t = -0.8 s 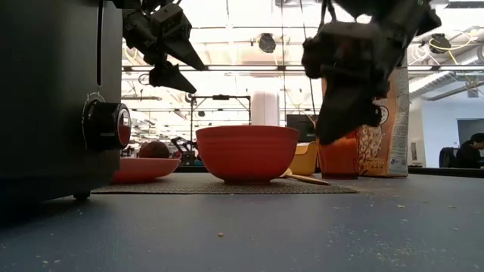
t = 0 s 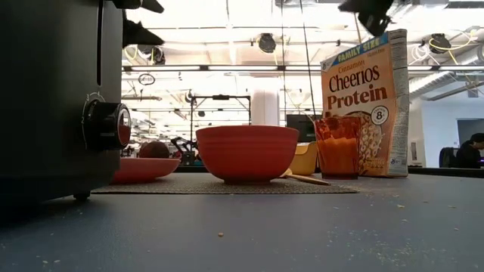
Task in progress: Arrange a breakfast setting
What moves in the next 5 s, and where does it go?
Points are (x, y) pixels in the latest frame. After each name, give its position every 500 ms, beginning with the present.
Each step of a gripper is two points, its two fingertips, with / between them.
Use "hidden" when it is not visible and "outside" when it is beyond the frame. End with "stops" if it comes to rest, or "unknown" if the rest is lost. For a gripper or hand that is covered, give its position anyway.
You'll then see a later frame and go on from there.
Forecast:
robot's left gripper: (177, 43)/(177, 13) (139, 25)/outside (129, 48)/(117, 20) (139, 62)/(128, 36) stops
robot's right gripper: outside/(343, 8) outside outside outside outside outside (403, 8)/(394, 19) (402, 36)/(393, 45) (392, 59)/(384, 66) (388, 64)/(381, 69) (388, 65)/(381, 70)

